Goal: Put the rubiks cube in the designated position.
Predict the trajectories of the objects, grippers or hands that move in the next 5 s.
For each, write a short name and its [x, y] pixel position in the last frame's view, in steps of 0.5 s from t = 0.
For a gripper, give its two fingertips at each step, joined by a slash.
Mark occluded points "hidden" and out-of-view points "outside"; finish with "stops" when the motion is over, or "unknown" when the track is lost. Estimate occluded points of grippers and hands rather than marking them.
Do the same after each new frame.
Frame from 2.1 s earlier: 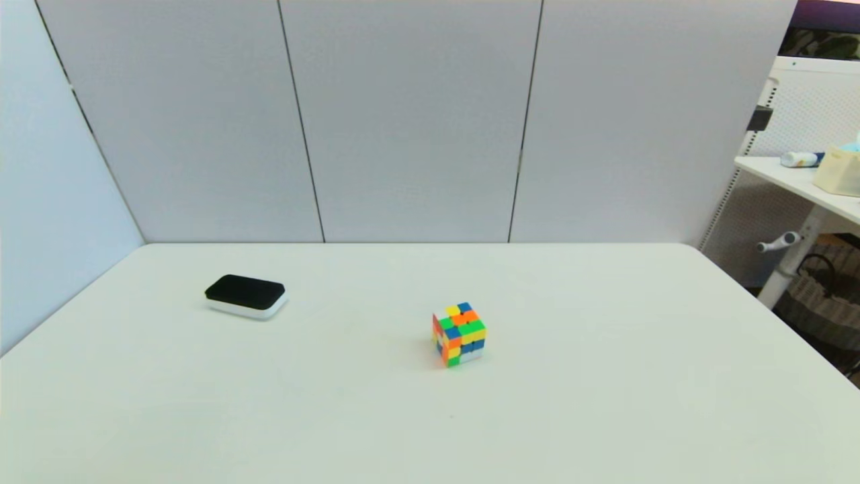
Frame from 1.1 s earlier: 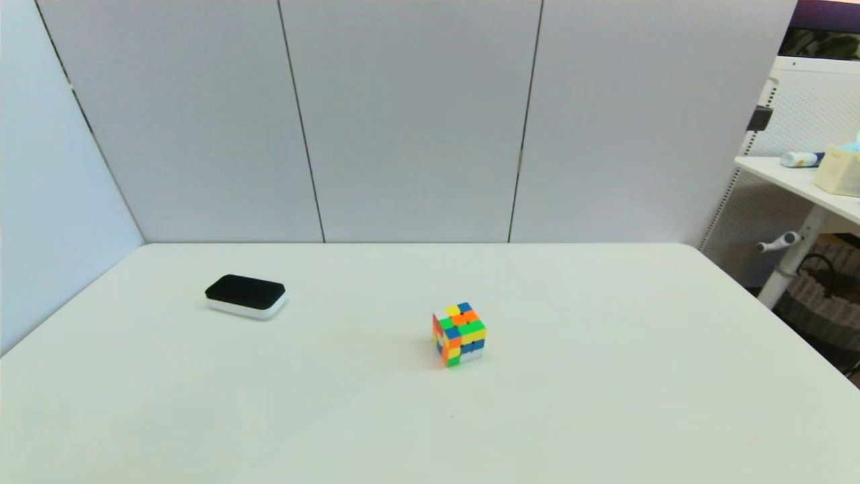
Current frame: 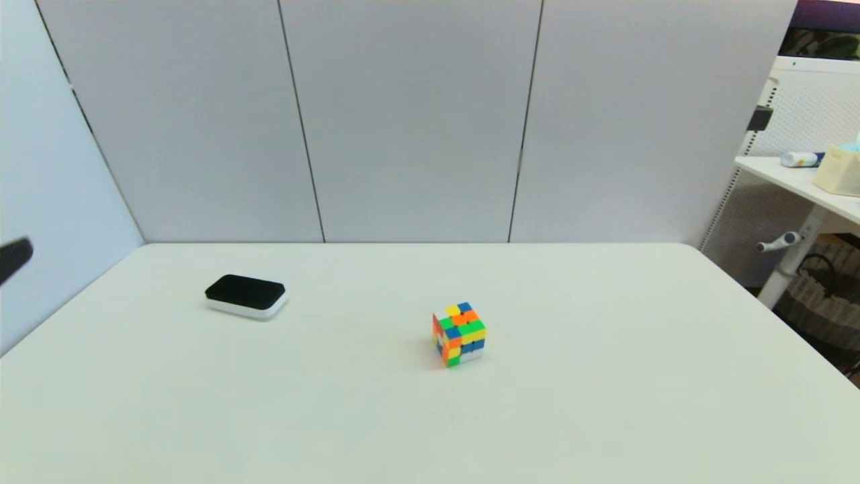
rubiks cube: [460, 335] [460, 335] [460, 335] [460, 335] [460, 335] [460, 335] [460, 335] [460, 335] [460, 335] [459, 334] [451, 315]
robot's left gripper: outside/[15, 250] outside/[214, 24] [345, 107]/[393, 140] [424, 197]/[445, 241] [441, 265]/[466, 312] [447, 299]/[474, 348] [454, 315]/[482, 365] [452, 315]/[480, 365] [457, 319]/[486, 370] [458, 318]/[487, 369] [464, 327]/[480, 356]

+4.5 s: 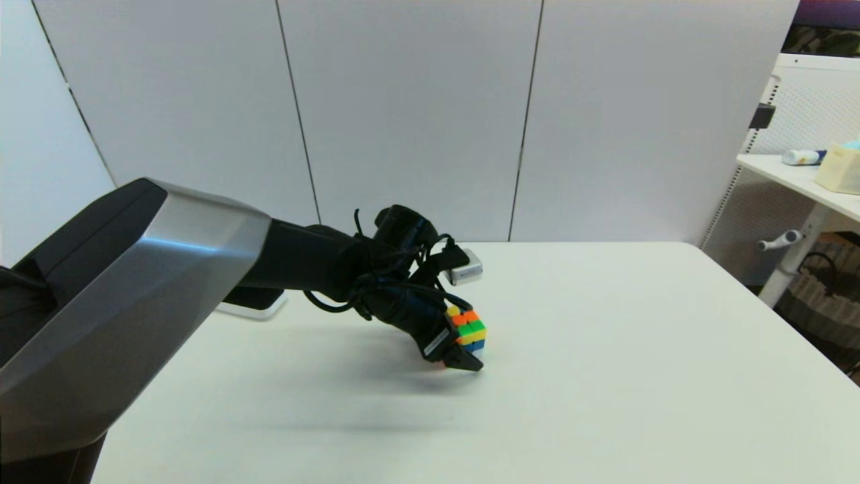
rubiks cube: [460, 335] [451, 316] [443, 298] [366, 240] [267, 182] [267, 207] [282, 235] [282, 252] stops
robot's left gripper: [458, 318]/[487, 369] [464, 327]/[480, 356] [461, 316]/[478, 344] [380, 219]/[401, 241] [262, 176]/[290, 189] [263, 212]/[289, 221] [279, 233]/[303, 240] [280, 249]/[305, 256] [273, 228]/[308, 238] [210, 139]/[266, 155] [110, 114]/[197, 133]

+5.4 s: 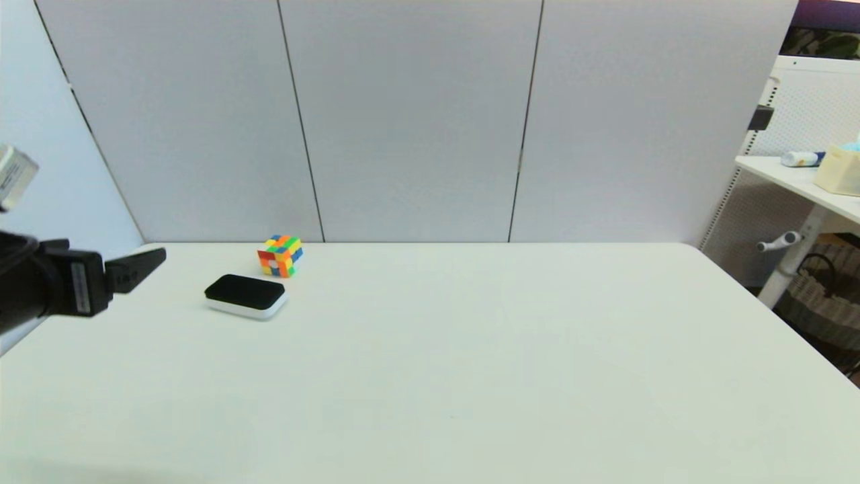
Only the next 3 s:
robot's left gripper: [59, 240]/[161, 250] outside/[105, 410] outside outside outside outside outside

